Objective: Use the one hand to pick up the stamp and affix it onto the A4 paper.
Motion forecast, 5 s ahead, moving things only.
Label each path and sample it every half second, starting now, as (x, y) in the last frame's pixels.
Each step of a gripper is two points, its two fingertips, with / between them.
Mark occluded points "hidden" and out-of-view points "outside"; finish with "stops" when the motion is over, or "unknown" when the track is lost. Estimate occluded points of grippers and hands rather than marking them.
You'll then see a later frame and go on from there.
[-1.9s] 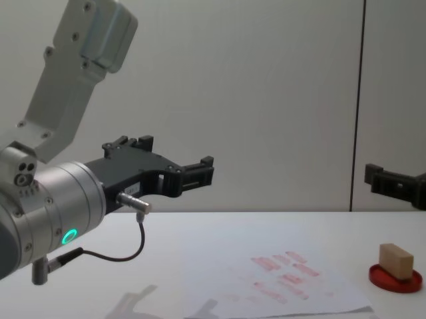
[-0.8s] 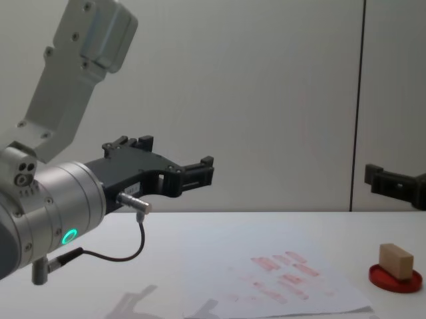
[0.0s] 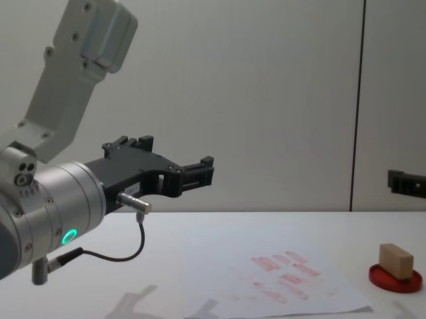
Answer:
wooden block stamp: (396, 261) (396, 261) (396, 261) (396, 261) (396, 261) (398, 264) (400, 267) (401, 264) (384, 200) (363, 181) (339, 207)
right gripper: (393, 179)/(425, 175) (395, 205)/(425, 202) (379, 227)/(425, 223) (363, 241)/(415, 234) (373, 249)/(410, 243) (379, 252)/(408, 247) (385, 254)/(405, 251) (390, 251)/(403, 249) (373, 187)/(386, 185) (352, 168)/(366, 166) (328, 195)/(342, 193)

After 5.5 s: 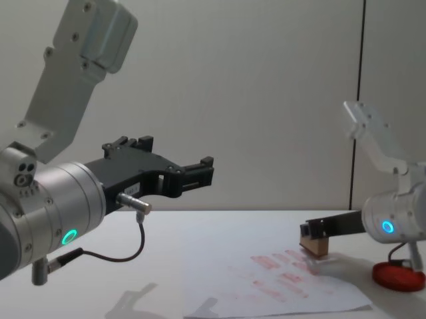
wooden block stamp: (314, 242) (309, 245) (306, 247) (307, 234) (310, 200) (312, 166) (357, 161) (388, 202) (397, 236) (398, 250) (399, 261)
right gripper: (304, 231)/(317, 229) (299, 235)/(312, 233) (296, 240)/(310, 238) (297, 231)/(310, 228) (299, 197)/(313, 195) (302, 163)/(315, 161) (346, 158)/(359, 156) (377, 199)/(390, 196) (385, 233)/(398, 231) (378, 242)/(407, 237) (373, 249)/(415, 242)

